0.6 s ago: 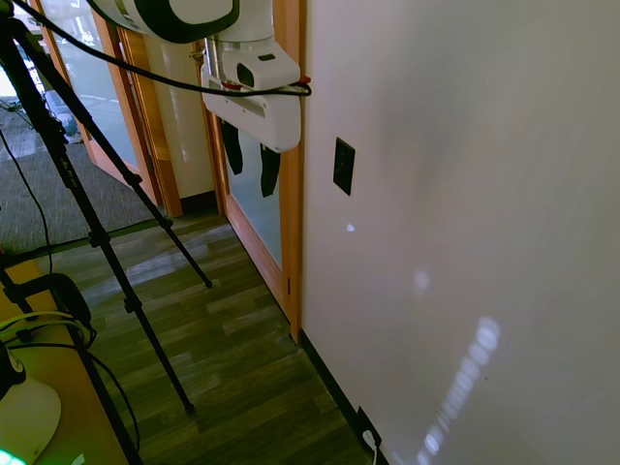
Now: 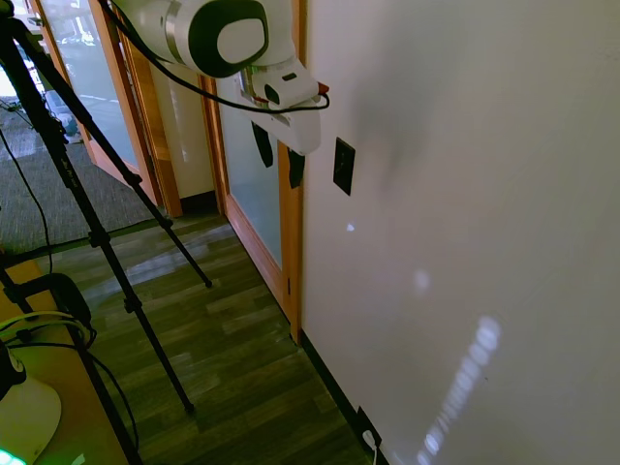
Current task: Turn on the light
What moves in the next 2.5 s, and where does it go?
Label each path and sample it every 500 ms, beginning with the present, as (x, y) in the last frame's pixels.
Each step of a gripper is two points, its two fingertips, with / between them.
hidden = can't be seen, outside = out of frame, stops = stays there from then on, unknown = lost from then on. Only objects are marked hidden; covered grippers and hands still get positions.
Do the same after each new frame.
robot gripper: (268, 167)/(294, 188) (304, 170)/(323, 191) (320, 167)/(338, 187) (330, 174)/(344, 187) (335, 174)/(343, 182) (340, 167)/(345, 172)

